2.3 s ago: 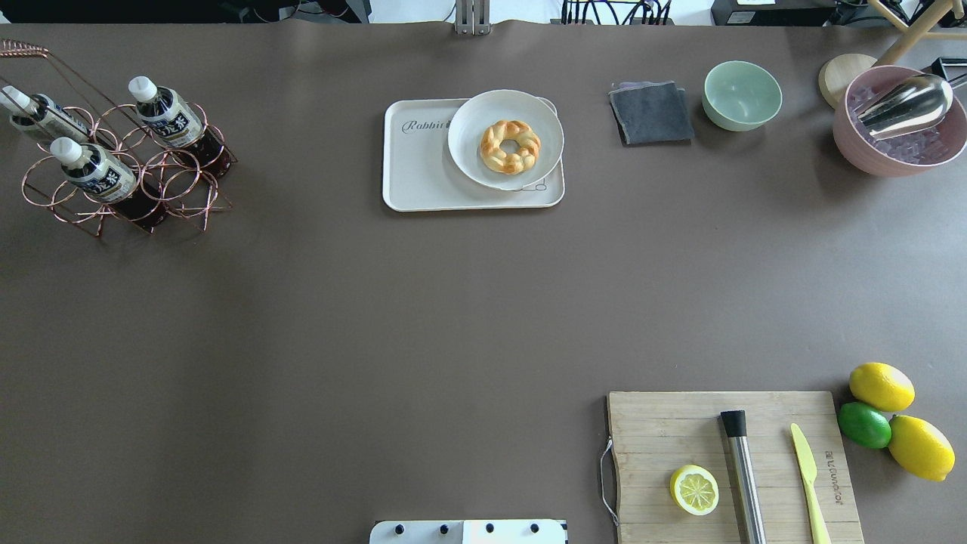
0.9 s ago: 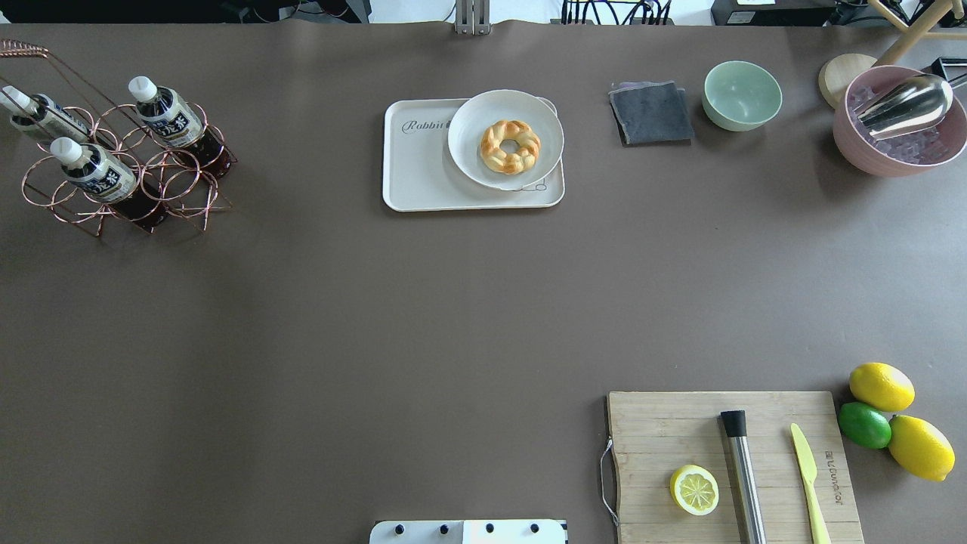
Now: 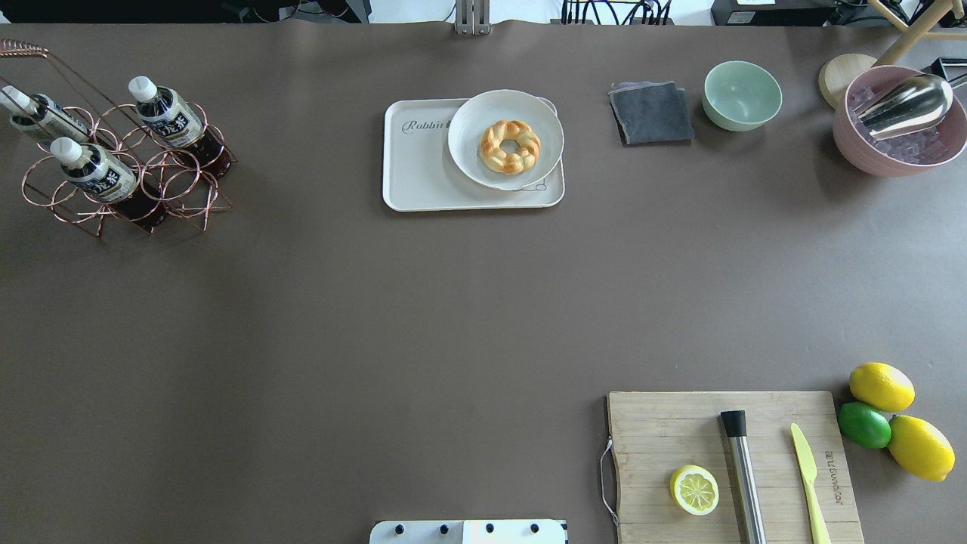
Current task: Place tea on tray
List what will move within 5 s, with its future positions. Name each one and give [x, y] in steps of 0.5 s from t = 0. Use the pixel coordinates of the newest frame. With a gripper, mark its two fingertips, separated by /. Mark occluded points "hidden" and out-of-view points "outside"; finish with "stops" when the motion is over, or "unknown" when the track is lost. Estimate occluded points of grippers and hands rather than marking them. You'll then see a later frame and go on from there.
robot's left gripper: outside outside outside outside outside outside outside outside outside outside/[12, 122] [13, 115]/[82, 125]

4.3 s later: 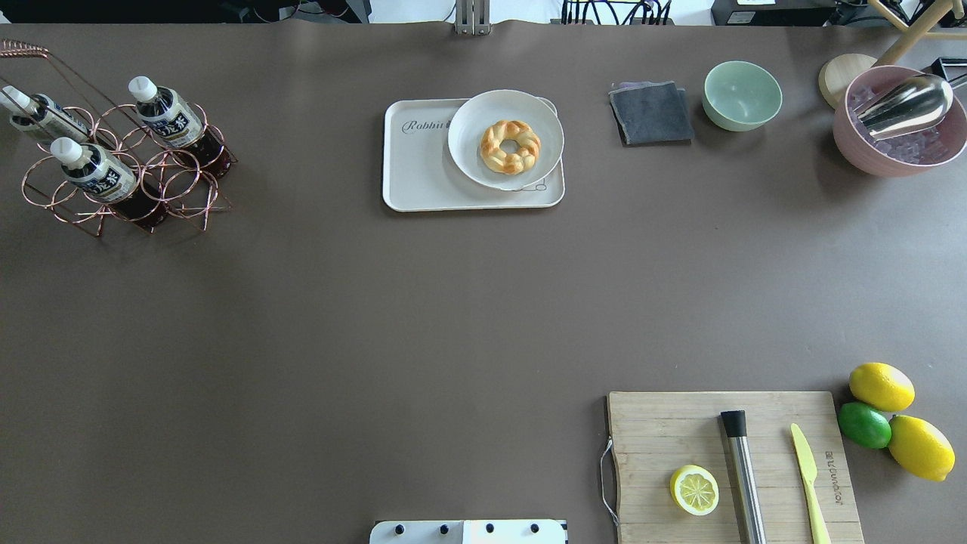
tea bottle with white cap: [112, 186] [112, 186] [112, 186] [112, 186] [112, 186] [115, 186] [113, 180] [99, 169] [79, 156] [82, 145] [188, 150]
tea bottle with white cap: [59, 134] [59, 134] [59, 134] [59, 134] [59, 134] [60, 137] [62, 153] [63, 161] stops
robot's left gripper: outside outside/[59, 122] [19, 122]/[87, 133] [22, 134]/[85, 143] [38, 146]/[94, 154] [65, 159]/[89, 163] [66, 154]/[90, 157] [28, 114]/[52, 117] outside outside [125, 89]/[157, 89]

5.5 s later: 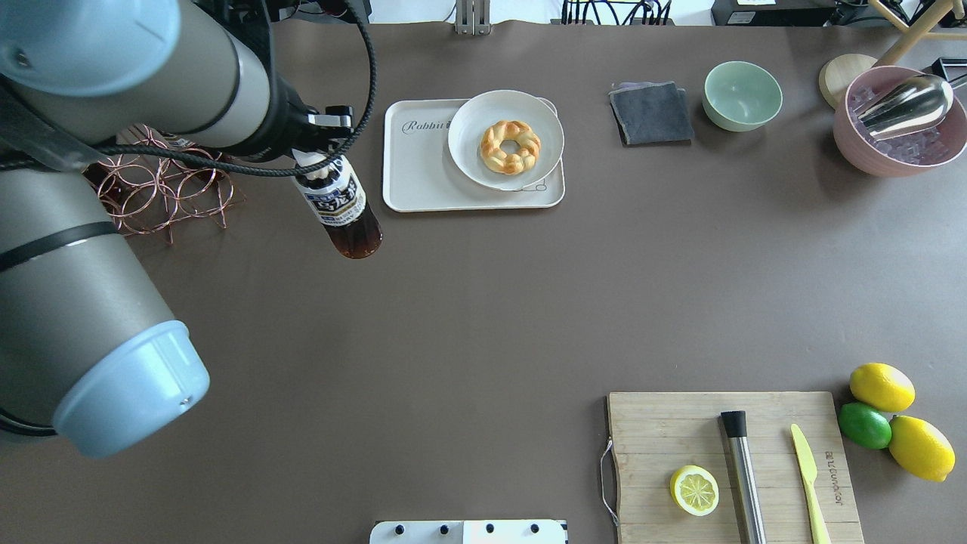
tea bottle with white cap: [338, 199] [423, 252] [450, 278] [460, 293] [463, 301] [467, 307] stops
robot's left gripper: [292, 151]/[322, 150] [393, 209]/[421, 208] [435, 246]/[462, 245] [439, 256]/[465, 255] [441, 263]/[467, 263] [445, 266]/[472, 265] [422, 255]/[489, 254] [314, 173]/[391, 180] [67, 94]/[149, 113] outside/[21, 94] outside/[0, 105]
robot's right gripper: outside outside outside outside outside outside outside [936, 153]/outside [695, 180]/[761, 180] [519, 240]/[594, 244] [448, 265]/[520, 271]

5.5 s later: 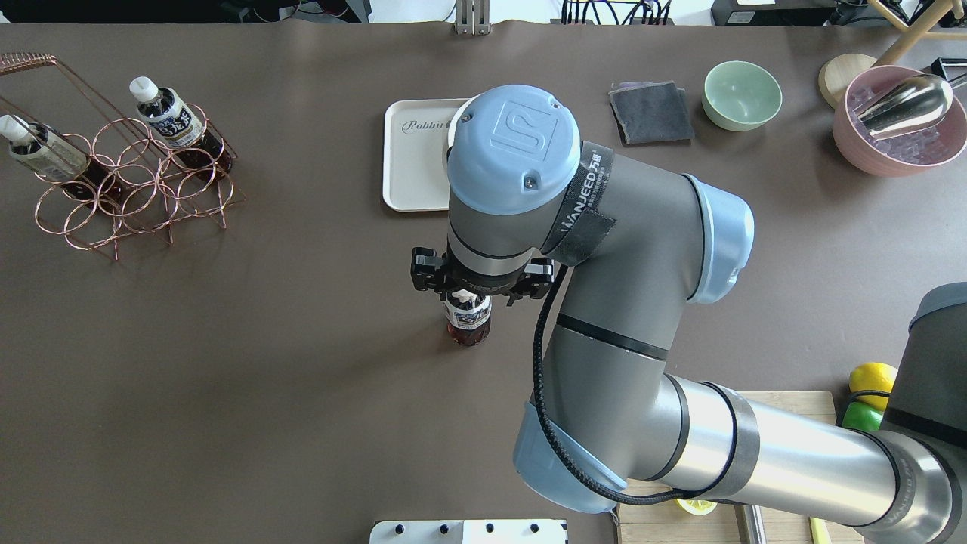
tea bottle with white cap: [468, 308] [468, 308] [468, 308] [465, 292] [452, 195] hidden [414, 109] [415, 113] [418, 120] stops
robot's right gripper: [440, 295]/[506, 299] [439, 297]/[495, 300] [438, 293]/[486, 295] [447, 286]/[473, 287] [452, 206]/[479, 207] [409, 102]/[434, 104] [396, 78]/[419, 80] [397, 85]/[419, 86] [394, 92]/[418, 94] [377, 78]/[429, 82] [484, 35]/[545, 38]

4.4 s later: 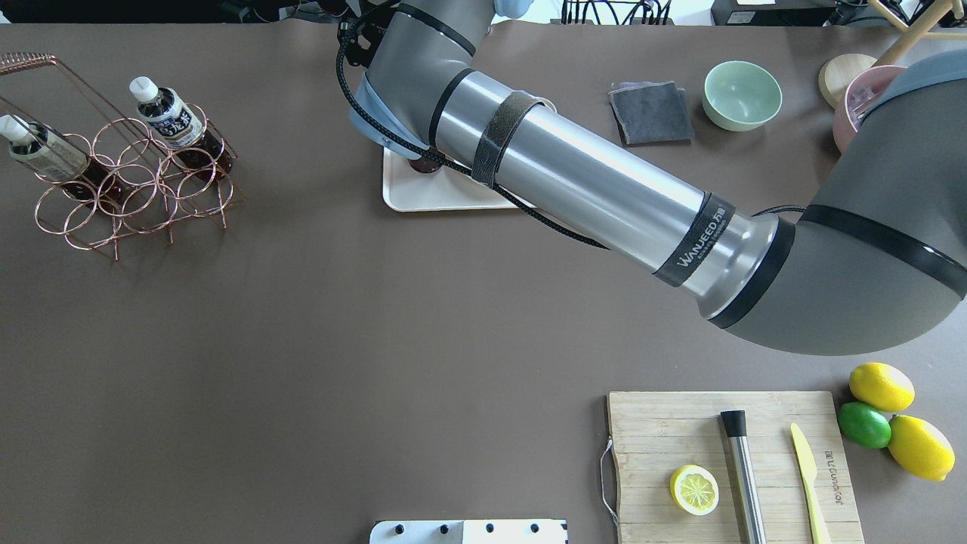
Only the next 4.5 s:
robot's right gripper: [380, 86]/[424, 89] [446, 41]/[507, 45] [704, 53]/[767, 49] outside outside outside outside outside stops

